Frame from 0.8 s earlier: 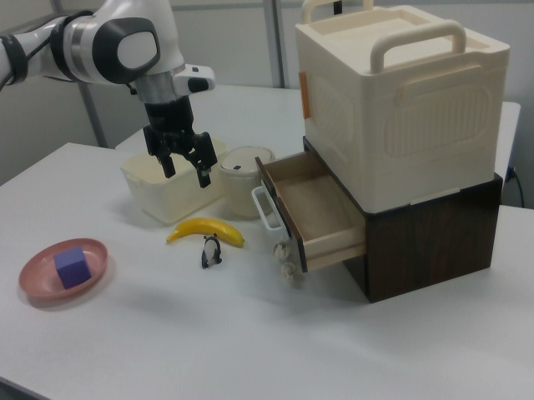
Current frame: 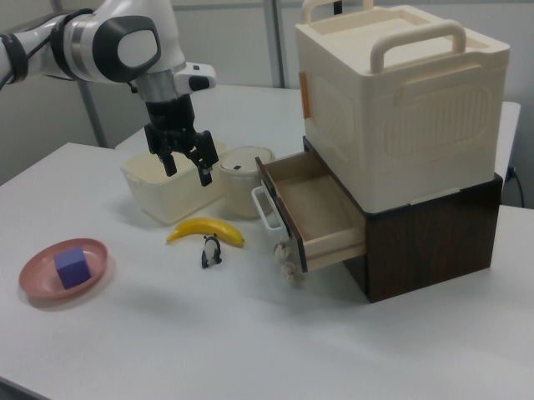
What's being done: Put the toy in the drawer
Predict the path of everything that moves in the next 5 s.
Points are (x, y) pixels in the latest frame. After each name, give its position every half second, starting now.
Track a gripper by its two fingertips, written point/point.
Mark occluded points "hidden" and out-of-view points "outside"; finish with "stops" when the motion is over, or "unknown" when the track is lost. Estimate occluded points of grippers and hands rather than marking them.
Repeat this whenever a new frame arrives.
black and white panda toy: (211, 251) (211, 251) (211, 251) (211, 251) (211, 251) (211, 251) (211, 247) (209, 228) (206, 209) (239, 181) (296, 159)
gripper: (206, 183)/(174, 175) (207, 181)/(175, 173) (204, 183)/(172, 175) (206, 183)/(172, 175) (200, 203)/(169, 197) (221, 226)/(192, 226) (220, 239)/(198, 241) (223, 245)/(203, 248) (218, 231)/(204, 233) (237, 164)/(221, 167) (308, 149)/(292, 154)

